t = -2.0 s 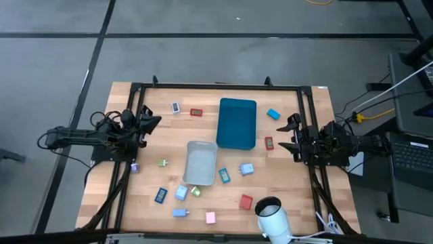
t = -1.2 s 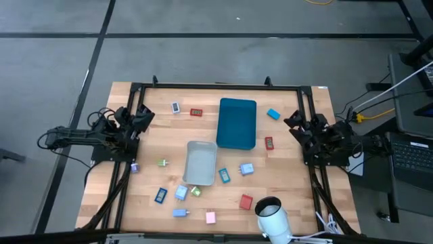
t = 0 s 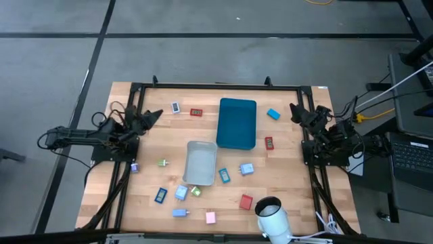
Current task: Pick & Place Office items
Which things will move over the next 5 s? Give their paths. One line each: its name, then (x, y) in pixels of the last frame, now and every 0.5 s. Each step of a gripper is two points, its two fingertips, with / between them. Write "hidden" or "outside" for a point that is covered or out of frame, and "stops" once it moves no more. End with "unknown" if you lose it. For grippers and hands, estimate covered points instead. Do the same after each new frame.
red rectangular eraser: (196, 113) (196, 113) (196, 113) (196, 113) (196, 113) (196, 113) (196, 113) (202, 108) (207, 104) (205, 150) (202, 153)
robot's left gripper: (164, 111)/(164, 111) (167, 111)/(167, 111) (164, 104)/(171, 112) (182, 99)/(185, 111) (196, 101)/(195, 111) (196, 106)/(195, 115) (196, 109)/(195, 118) (198, 110)/(199, 114) (206, 105)/(206, 110) (204, 149)/(202, 155) (202, 151)/(200, 157)
robot's right gripper: (297, 105)/(290, 104) (298, 101)/(293, 100) (289, 90)/(293, 86) (290, 69)/(298, 62) (285, 72)/(293, 66) stops

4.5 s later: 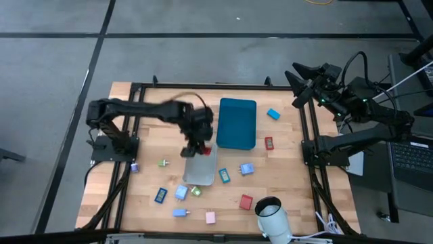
white rectangular eraser: hidden (175, 107) hidden hidden (175, 107) (175, 107) (175, 107) (176, 107) (181, 106) (193, 104) (201, 120)
robot's left gripper: (204, 149)/(202, 155) (202, 151)/(200, 157) (204, 137)/(204, 144) (186, 96)/(184, 104) (172, 92)/(180, 94) (174, 107)/(182, 108) (171, 107)/(182, 107) (174, 108)/(184, 108) (177, 109)/(183, 109) (196, 92)/(201, 92) (198, 128)/(200, 133)

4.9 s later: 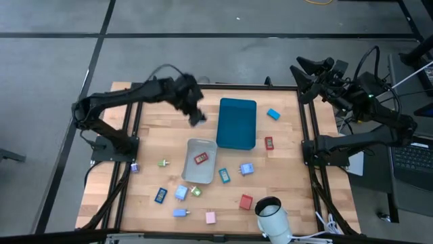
red rectangular eraser: (201, 158) (201, 152) (202, 147) stops
white rectangular eraser: (201, 120) hidden hidden hidden (196, 136) stops
grey plastic tray: (200, 161) (201, 155) (202, 148) (202, 144) stops
robot's left gripper: (203, 118)/(205, 122) (195, 152)/(196, 157) (198, 139)/(201, 144) (201, 132)/(205, 141) (202, 127)/(205, 136) (180, 146)/(191, 150) (165, 185)/(177, 190) (156, 200)/(167, 204) (155, 198)/(166, 203) (155, 197)/(165, 202) (152, 201)/(162, 205)
robot's right gripper: (290, 66)/(297, 58) (291, 65)/(297, 57) (290, 66)/(295, 58) (290, 66)/(295, 58) (290, 66)/(295, 58) (287, 74)/(291, 63) (284, 79)/(287, 68) (281, 84)/(283, 74) (280, 84)/(282, 74) (275, 86)/(277, 76) (275, 87)/(276, 77)

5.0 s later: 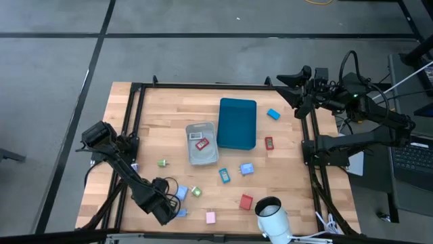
dark blue rectangular eraser: hidden hidden hidden hidden hidden hidden (203, 133) (205, 148) (207, 153) (206, 152) hidden
robot's left gripper: (152, 201)/(162, 205) (149, 193)/(154, 203) (155, 187)/(158, 198) (154, 190)/(156, 201) (157, 194)/(158, 197) (176, 162)/(178, 163) (206, 133)/(207, 134) (203, 156)/(204, 158) (202, 155)/(205, 160) (211, 132)/(214, 139) (219, 137)/(216, 147)
robot's right gripper: (275, 87)/(276, 77) (275, 88)/(276, 77) (273, 89)/(274, 78) (270, 90)/(272, 79) (270, 90)/(272, 79) (270, 88)/(272, 77) (269, 87)/(271, 76) (269, 87)/(271, 76) (269, 87)/(271, 76) (269, 87)/(271, 76) (265, 88)/(266, 77)

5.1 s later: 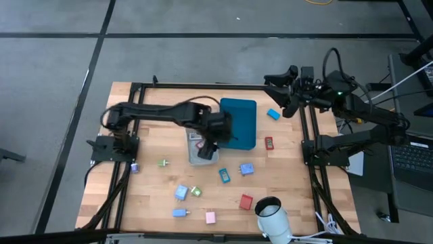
teal rectangular eraser: (224, 176) (224, 176) (224, 176) (224, 176) hidden (229, 173) hidden hidden hidden (240, 110) (214, 117)
robot's left gripper: (223, 140)/(219, 149) (227, 158)/(221, 165) (227, 169)/(220, 175) (228, 172)/(221, 178) (225, 176)/(219, 181) (226, 172)/(225, 174) (245, 153)/(244, 155) (238, 128)/(238, 130) (231, 124)/(232, 126) (242, 111)/(243, 113) (215, 121)/(216, 122)

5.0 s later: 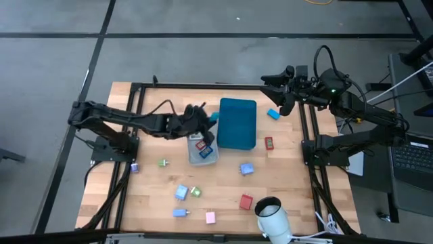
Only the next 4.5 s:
teal rectangular eraser: (214, 117) (200, 136) (198, 140) stops
robot's left gripper: (215, 121)/(216, 122) (201, 140)/(202, 141) (199, 145)/(201, 146) (207, 129)/(213, 135) (207, 95)/(213, 103) (207, 99)/(213, 108) (206, 106)/(211, 114) (203, 109)/(209, 116) stops
robot's right gripper: (259, 87)/(261, 78) (257, 88)/(259, 78) (257, 88)/(259, 79) (258, 84)/(263, 75) (272, 103)/(280, 94) (266, 118)/(272, 109) (273, 118)/(279, 107) (273, 113)/(279, 104) (277, 120)/(283, 113) (274, 118)/(279, 110)

